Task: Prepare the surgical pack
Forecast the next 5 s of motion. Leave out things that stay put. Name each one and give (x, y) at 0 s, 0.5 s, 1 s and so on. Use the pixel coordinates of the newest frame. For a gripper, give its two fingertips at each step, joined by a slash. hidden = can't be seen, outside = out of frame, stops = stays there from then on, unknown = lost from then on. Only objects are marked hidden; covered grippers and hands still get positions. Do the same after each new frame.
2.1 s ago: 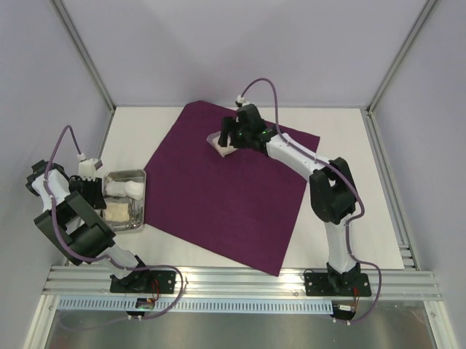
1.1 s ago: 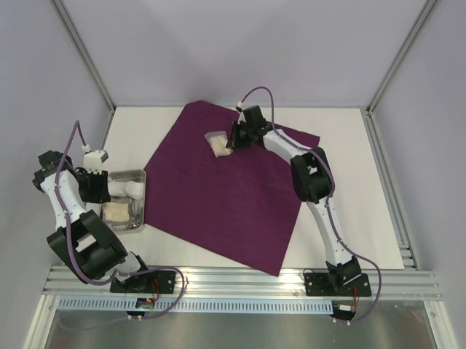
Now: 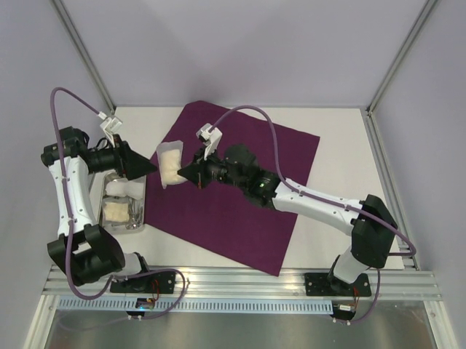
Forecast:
clear pouch of cream gloves: (170, 164) (164, 162) (152, 179) (133, 205) (126, 207) (130, 208) (130, 208) (130, 208) (130, 208) (129, 208) (125, 207)
robot's left gripper: (150, 161)/(157, 167) (156, 164)/(159, 167) (155, 174)/(155, 174) (121, 206)/(121, 206) (120, 207)/(120, 207) (112, 203)/(124, 203) (92, 206)/(104, 206) (98, 215)/(105, 214) (94, 221)/(99, 220) (99, 224)/(101, 224) (100, 224)/(100, 224)
robot's right gripper: (179, 171)/(179, 171) (172, 170)/(172, 170) (168, 179)/(181, 167) (182, 184)/(198, 176) (170, 183)/(185, 177) (168, 179)/(181, 176) (153, 180)/(160, 180) (149, 186)/(153, 187) (150, 187)/(154, 188) (150, 185)/(154, 186) (152, 182)/(157, 183)

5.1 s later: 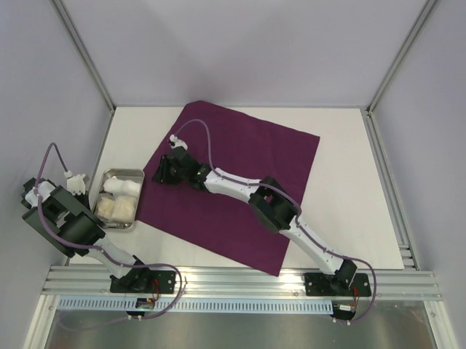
clear pouch of cream gloves: (125, 207) (124, 208) (125, 208) (126, 208) (128, 208) (131, 207) (144, 204) (172, 199) (203, 192) (224, 186) (222, 184)
steel tray with supplies: (118, 199) (118, 199) (120, 200) (121, 200) (122, 199) (126, 198) (142, 193) (174, 189) (209, 182) (229, 176) (227, 175)
robot's left gripper: (94, 221)/(94, 221) (92, 220)/(92, 220) (94, 218)/(94, 218) (94, 218)/(94, 218) (94, 217)/(94, 217) (97, 212)/(97, 212) (113, 200)/(113, 200) (145, 191)/(145, 191) (186, 175)/(186, 175) (202, 170)/(202, 170) (190, 162)/(197, 166)
robot's right gripper: (155, 178)/(160, 178) (143, 165)/(151, 165) (149, 176)/(153, 176) (150, 175)/(150, 175) (151, 176)/(151, 176) (156, 177)/(156, 177) (176, 179)/(176, 179) (209, 183)/(209, 183) (248, 184)/(248, 184) (264, 181)/(264, 181) (266, 177)/(279, 186)

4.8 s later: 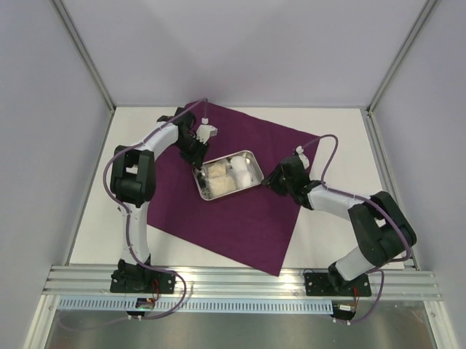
clear pouch of cream gloves: (223, 185) (219, 184) (219, 184) (218, 184) (216, 185) (214, 186) (214, 186) (215, 188) (219, 198) stops
steel tray with supplies: (228, 175) (226, 175) (226, 174) (225, 176) (225, 178) (224, 180) (224, 180) (225, 181) (227, 190) stops
robot's left gripper: (197, 167)/(201, 169) (184, 146)/(193, 153) (121, 190)/(140, 191) (129, 199)/(130, 199) (134, 173)/(134, 173) (129, 167)/(140, 170) (134, 186)/(147, 189) (137, 190)/(150, 193) stops
robot's right gripper: (263, 181)/(267, 184) (303, 141)/(318, 153) (309, 144)/(320, 152) (311, 152)/(311, 152) (317, 187)/(317, 187) (303, 165)/(321, 176) (257, 186)/(263, 187) (253, 183)/(258, 183) (259, 191)/(259, 191) (259, 196)/(260, 196) (242, 191)/(260, 191)

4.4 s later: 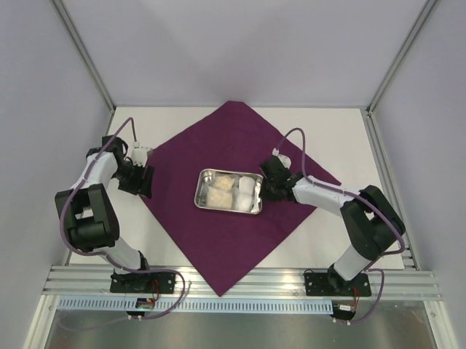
purple cloth: (229, 191) (229, 191) (229, 191) (229, 190) (230, 182) (231, 173) (231, 167) stops
robot's left gripper: (138, 194)/(151, 197) (137, 194)/(151, 197) (134, 196)/(148, 200) (134, 201)/(148, 205) (134, 201)/(149, 205) (144, 180)/(154, 184) (171, 160)/(179, 165) (191, 151)/(199, 156) (212, 150)/(217, 154) (217, 164)/(219, 165) (216, 164)/(218, 165)
robot's right gripper: (260, 196)/(261, 196) (247, 191)/(263, 193) (219, 293)/(226, 270) (218, 295)/(222, 280) (221, 273)/(221, 273) (226, 194)/(226, 194) (234, 152)/(234, 152) (237, 158)/(239, 157) (241, 142)/(253, 140) (230, 164)/(230, 164) (232, 164)/(232, 164)

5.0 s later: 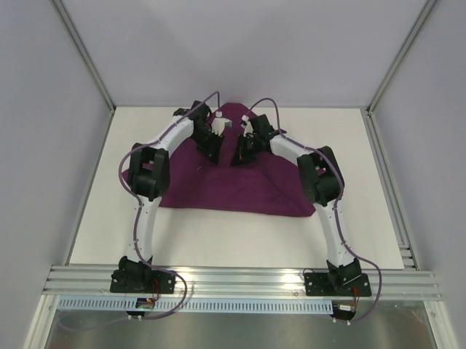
robot's left gripper: (216, 162)/(218, 163) (193, 158)/(196, 160) (186, 193)/(188, 195) (186, 192)/(190, 195) (183, 184)/(187, 186) (185, 189)/(189, 191) (169, 196)/(174, 199) (167, 200)/(172, 203) (131, 177)/(143, 178) (112, 179)/(130, 177) (125, 176)/(130, 176)
robot's right gripper: (233, 162)/(233, 162) (274, 154)/(274, 154) (271, 201)/(271, 201) (276, 194)/(276, 194) (267, 188)/(267, 188) (266, 190)/(266, 190) (281, 199)/(281, 199) (284, 208)/(284, 208) (313, 188)/(322, 193) (320, 189)/(333, 198) (317, 188)/(329, 197)

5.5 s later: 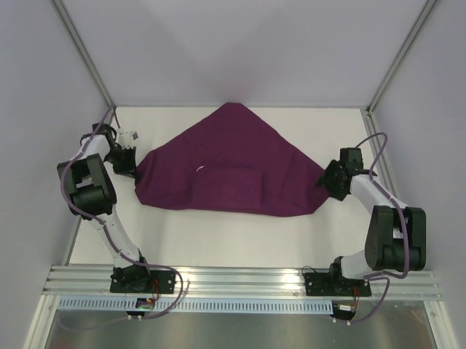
purple cloth: (232, 168) (244, 168) (251, 168) (252, 168) (252, 168) (251, 167) (247, 166) (241, 163) (232, 161) stops
robot's left gripper: (139, 177)/(139, 177) (184, 154)/(184, 154) (237, 158)/(237, 158) (255, 174)/(255, 174) (255, 177)/(258, 178) (262, 177)/(267, 180) (209, 157)/(216, 160) (191, 188)/(196, 190) (195, 187)/(199, 188) stops
robot's right gripper: (316, 186)/(328, 194) (275, 189)/(287, 194) (260, 187)/(270, 190) (261, 186)/(272, 190) (305, 171)/(323, 181) (326, 182)/(339, 190) (324, 179)/(324, 179) (281, 162)/(281, 162) (226, 155)/(226, 155) (207, 173)/(207, 173) (209, 163)/(209, 163)

